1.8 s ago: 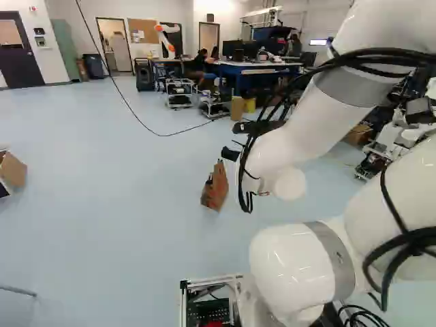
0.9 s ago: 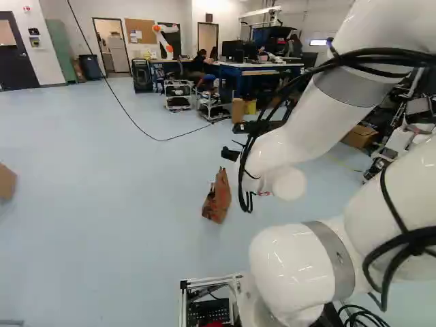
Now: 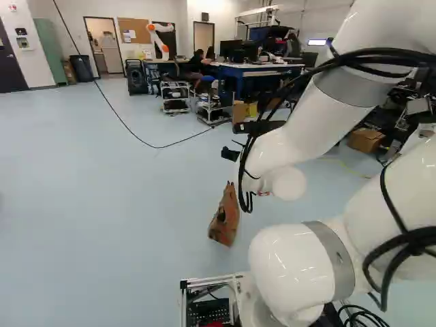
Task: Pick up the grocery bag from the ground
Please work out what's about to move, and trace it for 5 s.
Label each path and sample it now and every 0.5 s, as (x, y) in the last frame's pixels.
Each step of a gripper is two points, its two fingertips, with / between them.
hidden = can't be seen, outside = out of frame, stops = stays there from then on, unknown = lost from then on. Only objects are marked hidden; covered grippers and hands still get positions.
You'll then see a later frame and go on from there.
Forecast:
brown paper grocery bag: (225, 217) (221, 223) (217, 229) (215, 232) stops
robot's right gripper: (224, 149)/(253, 149) (224, 149)/(253, 149) (223, 149)/(253, 149) (221, 147)/(250, 146) (219, 159)/(246, 158) (218, 171)/(245, 170) (219, 183)/(245, 181) (217, 197)/(243, 195) (214, 198)/(237, 196) (211, 202)/(234, 200) (209, 209)/(231, 206)

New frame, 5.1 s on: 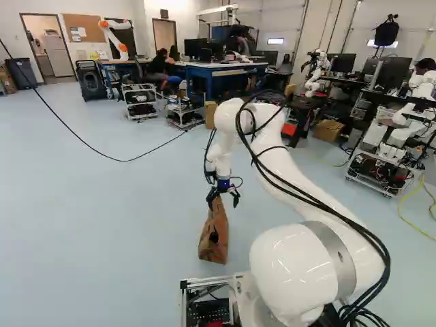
brown paper grocery bag: (215, 232) (215, 232) (215, 232) (215, 233) (215, 231) (214, 223) (213, 215) (212, 204) (212, 191) (211, 177) (212, 159)
robot's right gripper: (209, 211)/(230, 208) (206, 213)/(226, 210) (205, 214)/(225, 211) (210, 216)/(221, 214) (215, 215)/(215, 215) (215, 213)/(215, 213) (214, 202)/(215, 201) (213, 190)/(214, 190) (212, 176)/(213, 176) (212, 163)/(213, 163) (213, 148)/(214, 148)

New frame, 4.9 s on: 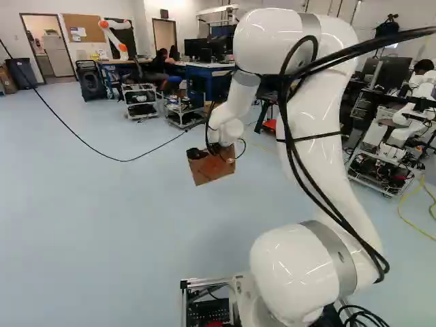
brown paper grocery bag: (212, 163) (212, 144) (212, 132) (212, 123) (213, 124) (216, 131) (219, 140) (222, 149) (224, 156) stops
robot's right gripper: (213, 151)/(213, 151) (214, 134)/(215, 134) (217, 114)/(218, 114) (218, 109)/(219, 109) (220, 111)/(221, 111) (224, 118)/(225, 118) (229, 129)/(230, 129) (234, 140)/(235, 140) (236, 147)/(237, 147) stops

